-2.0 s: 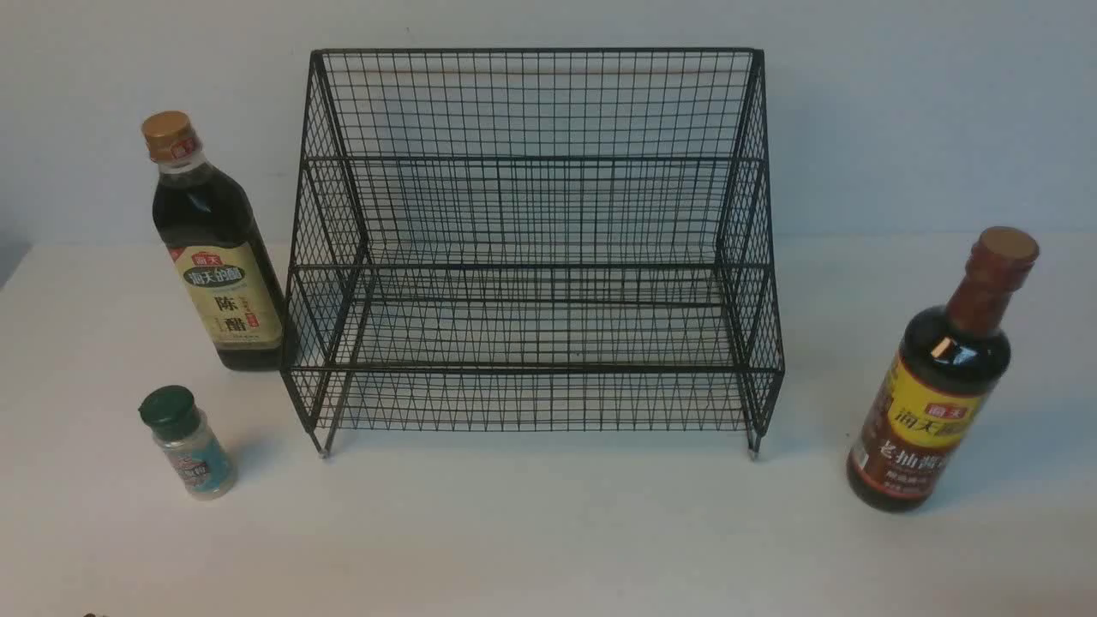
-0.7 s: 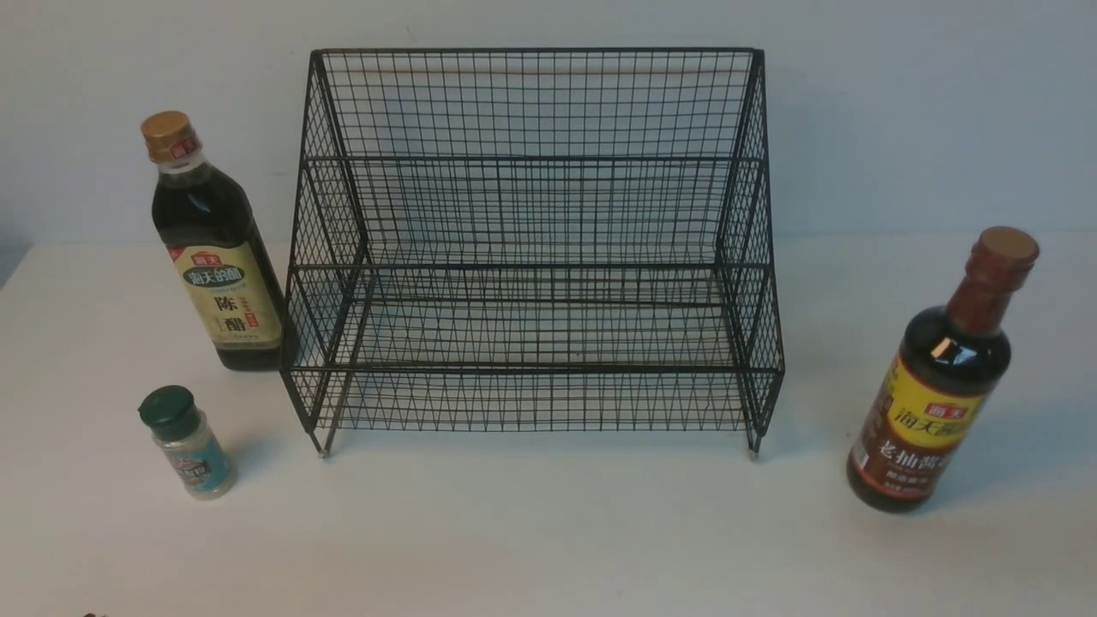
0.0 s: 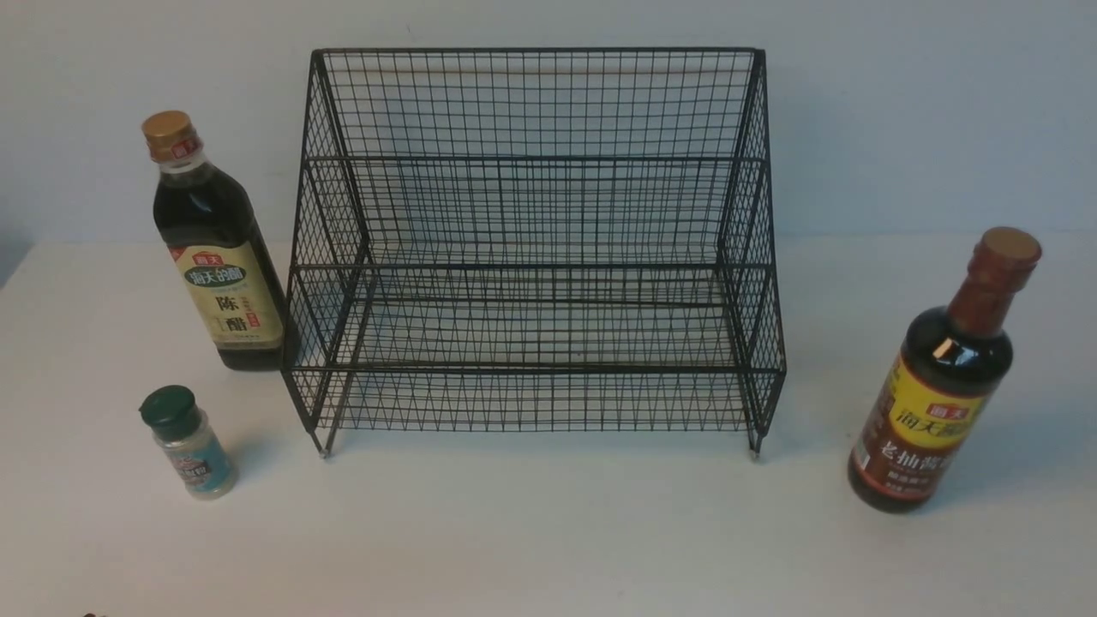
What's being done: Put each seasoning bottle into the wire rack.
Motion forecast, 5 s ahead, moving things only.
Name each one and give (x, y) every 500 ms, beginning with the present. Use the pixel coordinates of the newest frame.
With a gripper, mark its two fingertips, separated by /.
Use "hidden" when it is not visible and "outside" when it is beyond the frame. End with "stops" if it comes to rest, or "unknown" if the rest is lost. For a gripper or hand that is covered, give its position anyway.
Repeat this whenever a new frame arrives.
dark soy sauce bottle with yellow and brown label: (934, 381) (934, 381) (934, 381) (934, 381) (931, 381) (919, 310) (867, 203) (763, 204) (729, 158) (742, 81) (699, 142)
robot's right gripper: outside outside (1012, 172)/(1073, 163) (943, 223)/(1028, 217) (945, 259)/(1003, 255) (929, 225)/(974, 217) outside (726, 22)/(766, 14) (714, 62)/(753, 53) outside outside

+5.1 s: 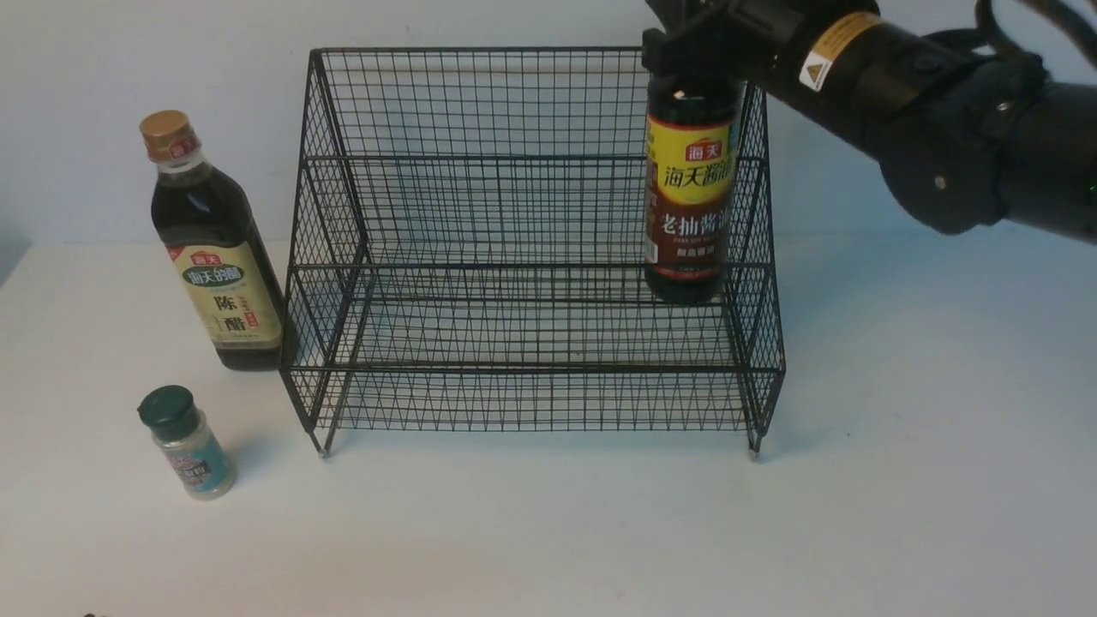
dark soy sauce bottle with yellow and brown label: (691, 154) (675, 206) (674, 225) (659, 226) stops
robot's right gripper: outside (677, 84)/(712, 81) (664, 100)/(700, 93) (625, 105)/(687, 90) (691, 4)/outside outside outside outside outside outside outside

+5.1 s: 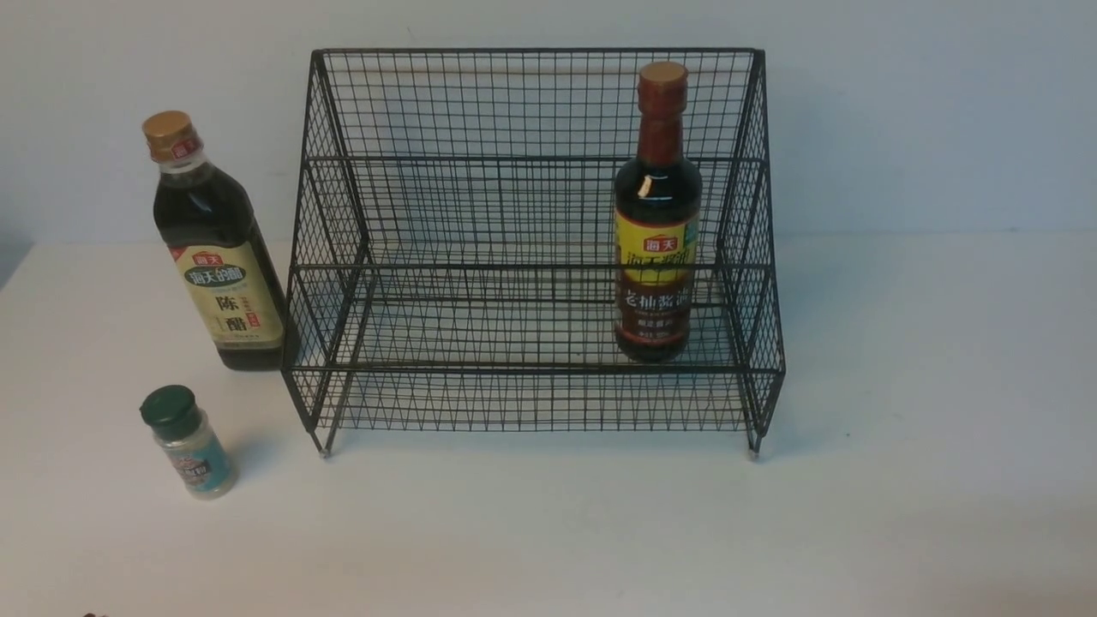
small shaker with green cap: (189, 444) (189, 444) (189, 444) (189, 444) (189, 444) (189, 444) (189, 444) (189, 444) (189, 444) (235, 383) (313, 282)
robot's left gripper: outside outside (13, 508)/(13, 508) outside outside (103, 325)/(125, 325) (99, 363)/(178, 357) (107, 403)/(187, 391) (172, 405)/(221, 400) (143, 331)/(197, 328) (207, 181)/(260, 183)

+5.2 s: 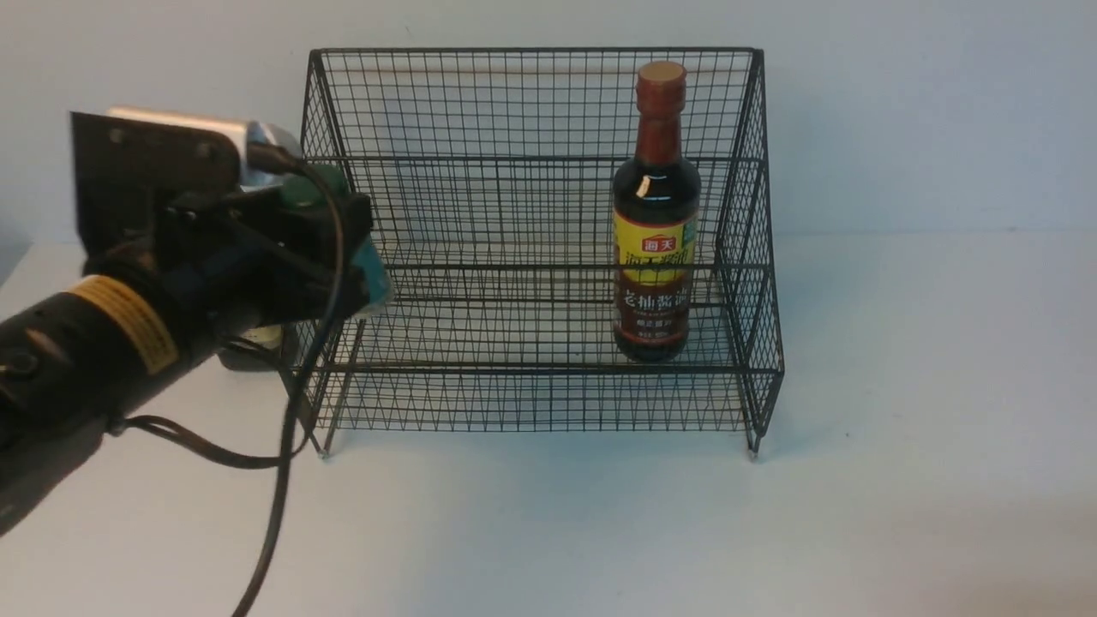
small shaker with green cap: (345, 242) (380, 307) (403, 353) stops
vinegar bottle with beige label: (218, 254) (218, 254) (218, 254) (218, 254) (218, 254) (218, 254) (214, 249) (195, 226) (176, 203) (110, 82) (271, 3)
robot's left gripper: (314, 201)/(361, 208) (374, 280)/(415, 289) (390, 324)/(430, 334) (358, 277)/(428, 291) (207, 150)/(224, 151) (87, 120)/(110, 118) (128, 90)/(216, 96) (144, 132)/(225, 133) (165, 135)/(209, 136) outside outside

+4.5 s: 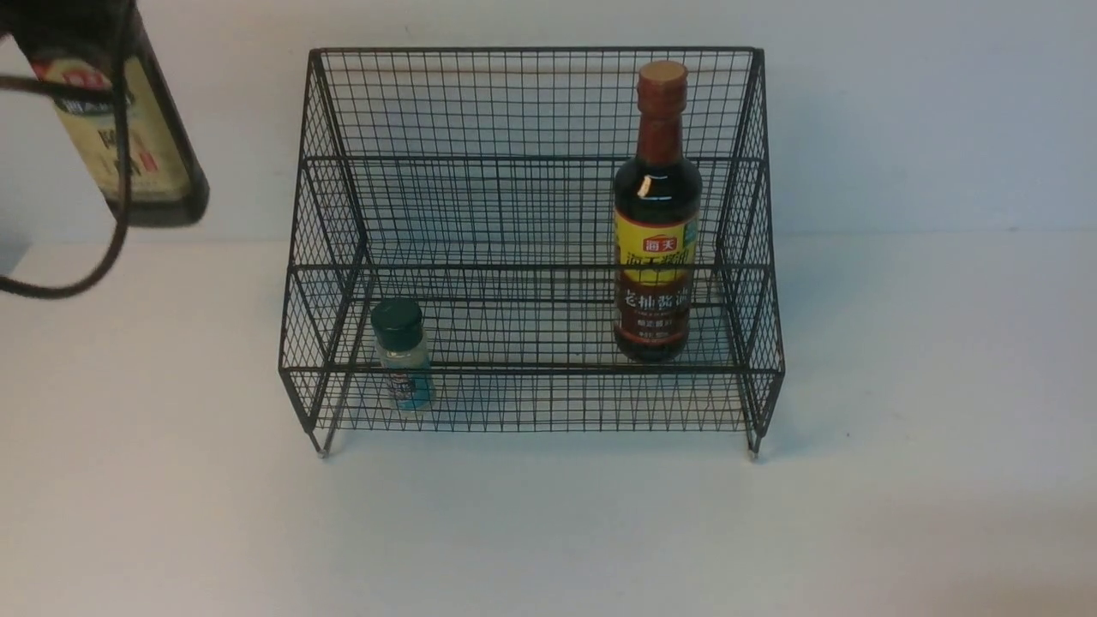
vinegar bottle with beige label: (110, 82) (271, 3) (348, 22) (369, 130) (381, 166) (386, 166) (394, 165) stops
robot's left gripper: outside outside outside outside (346, 42)/(387, 39) (328, 4)/outside outside outside outside outside (4, 555)/(4, 555)

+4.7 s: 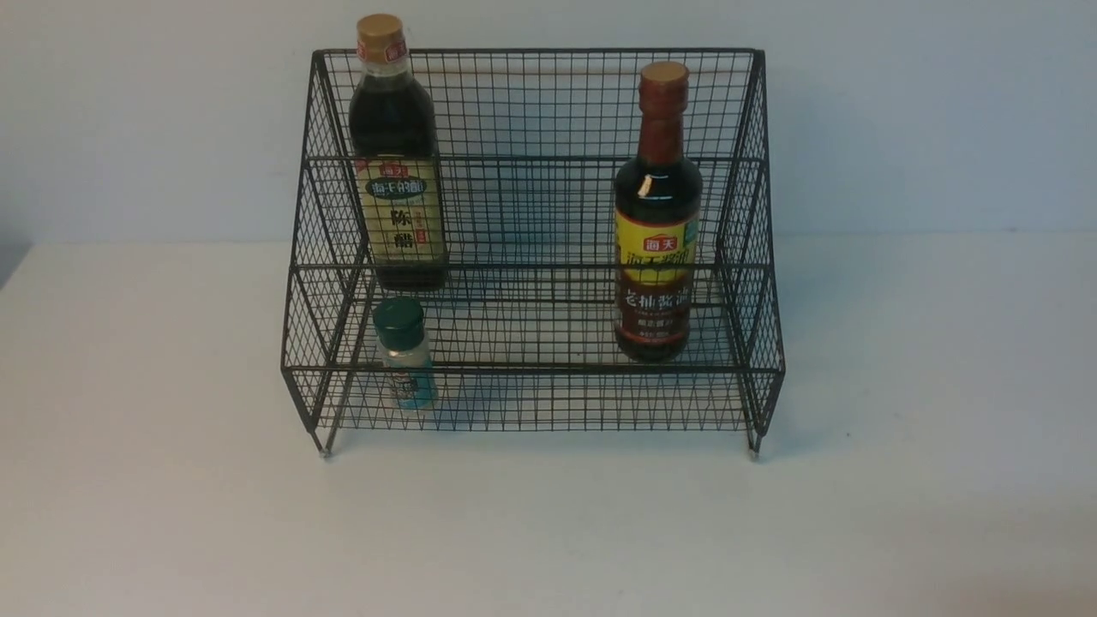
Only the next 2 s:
robot's left gripper: outside (70, 612)/(70, 612) outside stops

